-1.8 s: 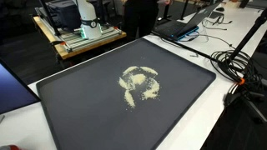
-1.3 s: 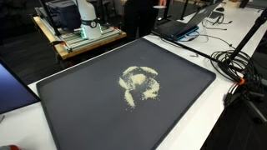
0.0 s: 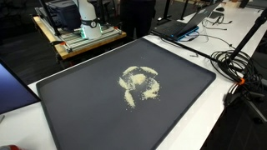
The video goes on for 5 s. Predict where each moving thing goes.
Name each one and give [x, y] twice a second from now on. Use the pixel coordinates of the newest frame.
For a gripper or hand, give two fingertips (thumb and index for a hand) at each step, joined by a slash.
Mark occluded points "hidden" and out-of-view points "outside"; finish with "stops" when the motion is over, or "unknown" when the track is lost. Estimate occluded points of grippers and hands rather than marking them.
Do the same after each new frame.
white plastic scraper: hidden hidden hidden hidden hidden hidden hidden [147, 19] [151, 28] [158, 42] [163, 46]
human hand: outside outside outside outside [157, 10]/[158, 14] [160, 9]/[161, 13] [147, 5]/[149, 8] outside outside [135, 2]/[137, 4] outside
gripper: outside outside outside outside outside outside outside [143, 14]/[144, 14] [140, 36]/[141, 36] [151, 45]/[152, 45] [155, 49]/[156, 49]

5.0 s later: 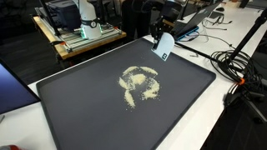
white plastic scraper: [163, 46] [161, 51] [167, 57] [169, 60] [171, 63] [172, 63] [169, 57] [164, 50] [153, 41] [142, 38] [135, 41]
gripper: [155, 49]/[156, 49] [153, 53]/[153, 53] [159, 59]/[159, 60] [163, 64]/[164, 65] [164, 68]/[164, 68] [165, 64]/[166, 65] [164, 59]/[165, 59] [157, 52]/[157, 52] [148, 43]/[149, 43] [136, 42]/[137, 42] [134, 42]/[135, 42]

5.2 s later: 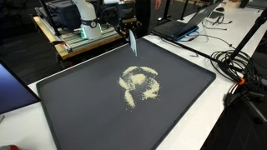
white plastic scraper: [133, 42] [123, 51] [116, 61] [118, 65] [119, 69] [116, 68] [118, 71] [120, 76] [123, 85] [125, 96] [125, 102]
gripper: [131, 45]/[132, 45] [123, 53]/[124, 53] [119, 62]/[119, 62] [118, 69]/[118, 69] [122, 70]/[123, 70] [112, 63]/[112, 63] [111, 70]/[112, 69] [113, 73]/[113, 72] [114, 86]/[115, 86] [117, 96]/[117, 95] [117, 102]/[118, 101]

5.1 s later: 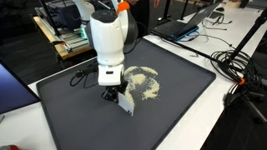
white plastic scraper: [126, 103] [129, 104] [132, 100] [137, 91] [139, 81] [140, 75] [140, 69] [141, 62] [152, 45] [160, 39] [164, 39]
gripper: [117, 102]/[117, 102] [120, 103]/[121, 102] [123, 100]/[124, 100] [127, 92]/[127, 92] [130, 84]/[131, 83] [132, 78]/[132, 77] [132, 75]/[132, 75] [133, 68]/[133, 67] [145, 51]/[145, 51] [153, 45]/[153, 45] [156, 44]/[156, 44]

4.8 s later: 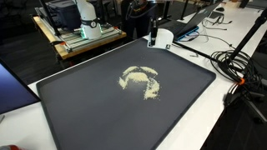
white plastic scraper: [161, 39] [169, 38] [173, 43] [171, 45] [170, 46] [170, 47] [169, 47] [164, 49] [148, 58] [143, 62] [128, 72]
gripper: [153, 45]/[153, 45] [162, 44]/[162, 44] [167, 47]/[166, 47] [166, 49]/[166, 49] [162, 53]/[162, 53] [161, 57]/[161, 57] [161, 55]/[161, 54] [155, 55]/[155, 55] [141, 63]/[141, 62] [138, 64]/[139, 64] [128, 72]/[128, 72]

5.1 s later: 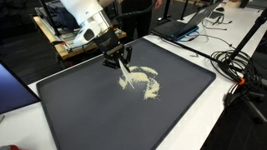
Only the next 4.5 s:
white plastic scraper: [126, 74] [123, 74] [120, 73] [119, 67] [118, 60] [119, 59] [119, 58] [119, 57] [117, 56] [114, 56]
gripper: [127, 73]/[128, 72] [129, 72]/[130, 72] [127, 71]/[127, 71] [128, 65]/[128, 65] [127, 59]/[127, 59] [126, 57]/[126, 56] [126, 56]/[126, 56] [125, 55]/[125, 55] [121, 56]/[122, 55] [117, 55]/[118, 55]

